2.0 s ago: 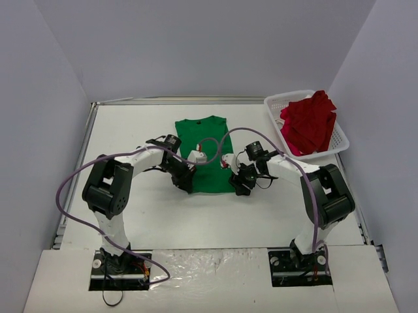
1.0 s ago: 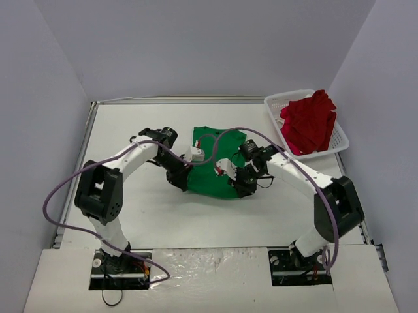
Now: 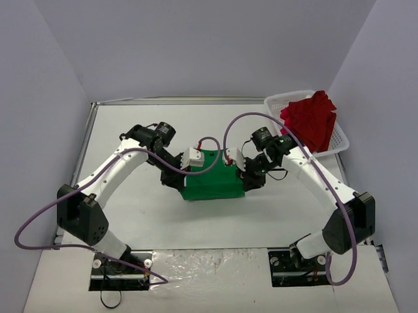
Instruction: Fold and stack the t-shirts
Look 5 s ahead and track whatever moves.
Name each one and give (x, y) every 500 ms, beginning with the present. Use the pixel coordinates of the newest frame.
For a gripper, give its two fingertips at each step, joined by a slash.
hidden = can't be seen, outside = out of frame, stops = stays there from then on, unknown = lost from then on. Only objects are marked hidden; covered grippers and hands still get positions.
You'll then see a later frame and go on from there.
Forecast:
green t-shirt: (213, 175) (214, 173) (214, 171) (216, 169) (216, 166) (214, 164) (211, 162) stops
robot's left gripper: (182, 190)/(182, 190) (183, 177)/(183, 177) (184, 163)/(184, 163) (186, 155)/(186, 155) (186, 150)/(186, 150) (184, 153)/(184, 153) (177, 152)/(180, 156) (168, 143)/(172, 146) (149, 150)/(152, 150) (137, 155)/(141, 154) (136, 156)/(141, 155)
robot's right gripper: (244, 189)/(244, 189) (243, 175)/(243, 175) (243, 165)/(243, 165) (242, 158)/(242, 158) (239, 150)/(239, 150) (234, 149)/(234, 149) (233, 141)/(237, 134) (232, 149)/(236, 142) (216, 178)/(219, 167) (204, 190)/(205, 179) (198, 193)/(199, 183)

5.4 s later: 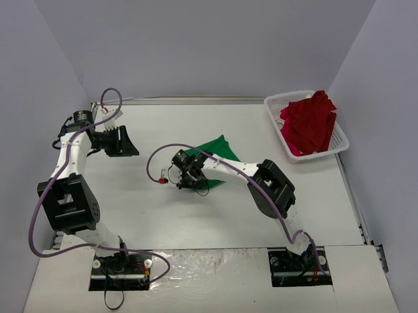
green t-shirt: (210, 162) (208, 161) (205, 159) (204, 158) (204, 158) (203, 158) (203, 158) (202, 158) (188, 154) (162, 138) (137, 136)
robot's left gripper: (134, 156)/(139, 155) (141, 159)/(148, 155) (155, 168)/(161, 155) (169, 170)/(175, 158) (173, 171)/(180, 158) (182, 169)/(190, 157) (186, 168)/(189, 164) (187, 165)/(187, 165) (171, 160)/(171, 159) (146, 140)/(147, 140) (119, 144)/(120, 144)
robot's right gripper: (197, 188)/(197, 188) (190, 180)/(190, 180) (188, 175)/(188, 174) (188, 175)/(188, 174) (186, 170)/(186, 170) (185, 168)/(185, 168) (186, 169)/(186, 168) (189, 180)/(190, 169) (239, 166)/(244, 149) (248, 176)/(254, 161) (253, 174)/(261, 161)

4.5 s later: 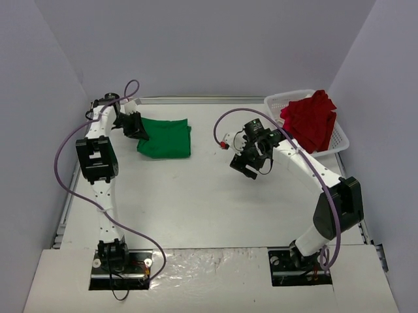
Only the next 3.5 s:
green t-shirt: (165, 138) (137, 136) (130, 134) (125, 131) (121, 130) stops
robot's left gripper: (148, 141)/(148, 141) (120, 144)/(121, 144) (112, 138)/(113, 137) (107, 135)/(108, 135) (102, 133)/(103, 133) (99, 134)/(104, 134) (82, 120)/(93, 121) (77, 113)/(97, 114)
robot's right gripper: (247, 176)/(254, 161) (253, 174)/(261, 161) (253, 176)/(261, 164) (253, 178)/(261, 165) (253, 179)/(261, 166) (253, 180)/(262, 168) (254, 180)/(262, 168) (252, 177)/(262, 163)

